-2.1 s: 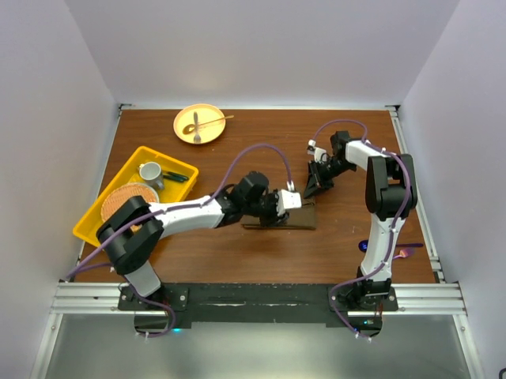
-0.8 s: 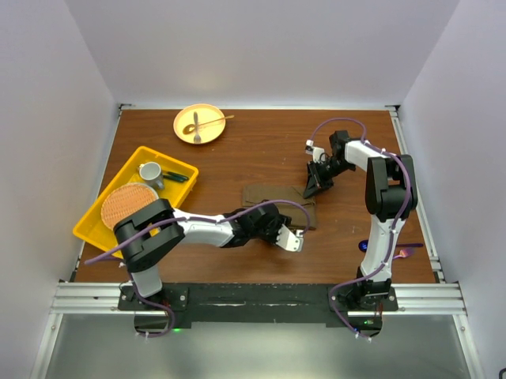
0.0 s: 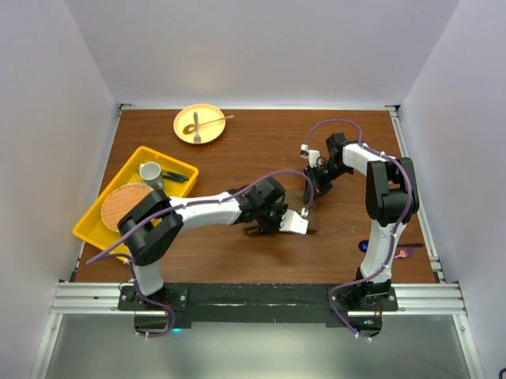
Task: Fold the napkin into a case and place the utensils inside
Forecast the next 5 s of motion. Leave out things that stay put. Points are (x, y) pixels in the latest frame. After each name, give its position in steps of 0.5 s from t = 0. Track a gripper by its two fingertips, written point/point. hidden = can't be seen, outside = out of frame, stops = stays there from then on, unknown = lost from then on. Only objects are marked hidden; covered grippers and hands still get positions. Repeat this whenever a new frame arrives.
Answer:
robot's left gripper: (279, 225)/(279, 225) (282, 209)/(282, 209) (279, 201)/(279, 201) (276, 202)/(276, 202) (274, 204)/(274, 204) (273, 204)/(273, 204) (273, 205)/(273, 205) (271, 203)/(271, 204) (249, 169)/(253, 177) (264, 188)/(266, 201) (262, 206)/(262, 209)
robot's right gripper: (305, 202)/(306, 201) (305, 201)/(306, 201) (305, 201)/(306, 201) (305, 201)/(307, 200) (311, 184)/(322, 177) (295, 203)/(299, 184) (292, 211)/(295, 190) (293, 202)/(293, 200) stops

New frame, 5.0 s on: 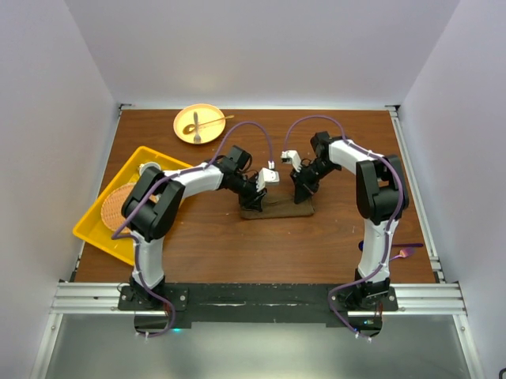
brown cloth napkin: (277, 207) (278, 208) (278, 204) (275, 212) (270, 223) (270, 220) (271, 218) stops
robot's left gripper: (262, 206)/(262, 209) (265, 201)/(265, 201) (262, 196)/(262, 196) (254, 215)/(254, 217) (268, 189)/(271, 198) (277, 203)/(280, 209) (275, 198)/(276, 201) (262, 216)/(263, 216) (262, 216)/(263, 215) (262, 216)/(262, 215) (268, 211)/(271, 214)
robot's right gripper: (296, 202)/(296, 202) (299, 204)/(299, 204) (298, 202)/(298, 202) (292, 213)/(292, 213) (289, 214)/(289, 214) (290, 211)/(290, 210) (290, 212)/(290, 212) (289, 204)/(294, 202) (270, 215)/(273, 214) (291, 211)/(294, 215) (302, 193)/(307, 192)

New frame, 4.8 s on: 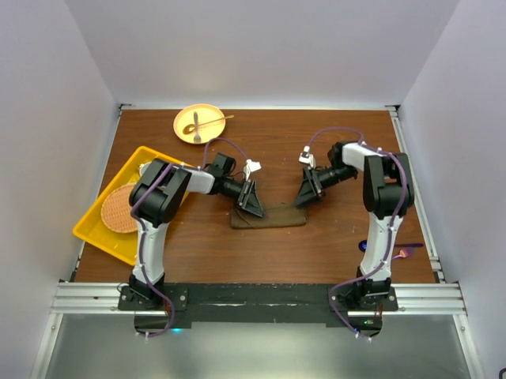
robot's left gripper: (263, 215)/(265, 215) (271, 205)/(275, 209) (272, 201)/(276, 206) (274, 199)/(277, 209) (293, 194)/(294, 208) (297, 208)/(297, 212) (294, 214)/(294, 215) (290, 217)/(290, 217) (288, 223)/(288, 223) (279, 222)/(279, 222) (280, 222)/(280, 222)
robot's right gripper: (294, 204)/(297, 207) (303, 197)/(309, 195) (297, 202)/(303, 200) (297, 204)/(301, 203) (297, 205)/(299, 204) (297, 205)/(299, 204) (295, 203)/(299, 205) (294, 212)/(298, 214) (294, 215)/(298, 217) (293, 215)/(297, 216) (289, 207)/(290, 207)

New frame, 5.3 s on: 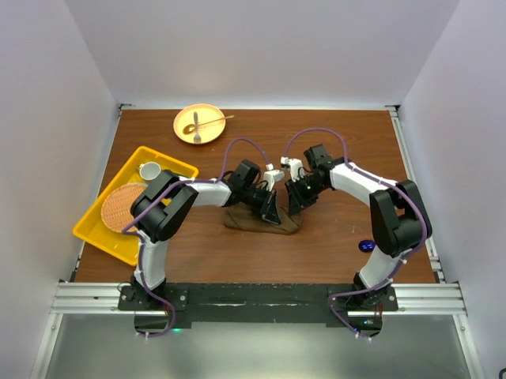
brown cloth napkin: (263, 220) (263, 220) (263, 220) (262, 219) (262, 219) (262, 219) (259, 212) (257, 209) stops
robot's left gripper: (280, 222)/(280, 222) (280, 222)/(280, 222) (280, 222)/(280, 222) (280, 222)/(280, 222) (280, 222)/(280, 222) (279, 221)/(279, 222) (279, 214)/(279, 214) (274, 207)/(274, 207) stops
robot's right gripper: (289, 214)/(292, 212) (288, 212)/(292, 209) (289, 215)/(293, 213) (290, 215)/(293, 213) (286, 220)/(290, 217) (286, 218)/(289, 214) (292, 199)/(296, 195) (283, 194)/(287, 191) (282, 201)/(284, 198) (283, 201)/(285, 199) (284, 196)/(284, 196)

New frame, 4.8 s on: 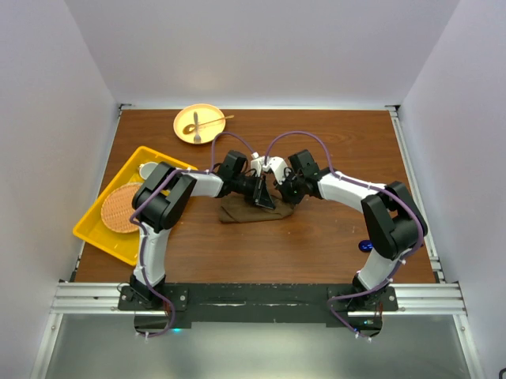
robot's left gripper: (274, 207)/(274, 207) (274, 207)/(274, 207) (278, 203)/(278, 203) (279, 204)/(279, 204) (280, 202)/(280, 202) (281, 197)/(282, 197) (270, 196)/(273, 195) (271, 201)/(271, 201) (273, 197)/(273, 197) (272, 199)/(273, 199) (256, 200)/(260, 201)

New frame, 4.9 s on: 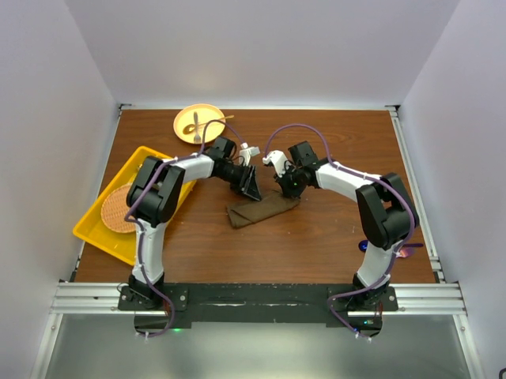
robot's left gripper: (257, 199)/(261, 199) (258, 202)/(258, 202) (257, 199)/(257, 199) (258, 200)/(258, 200) (258, 200)/(258, 200) (257, 199)/(258, 199) (248, 183)/(249, 183) (254, 203)/(254, 203) (253, 203)/(253, 203) (253, 203)/(253, 203) (256, 166)/(261, 176)
robot's right gripper: (286, 195)/(286, 195) (286, 195)/(286, 195) (286, 193)/(286, 193) (281, 181)/(285, 175) (276, 190)/(277, 189) (278, 197)/(279, 196) (277, 196)/(278, 195) (277, 196)/(278, 195) (280, 187)/(283, 186) (282, 199)/(284, 200) (283, 199)/(284, 200)

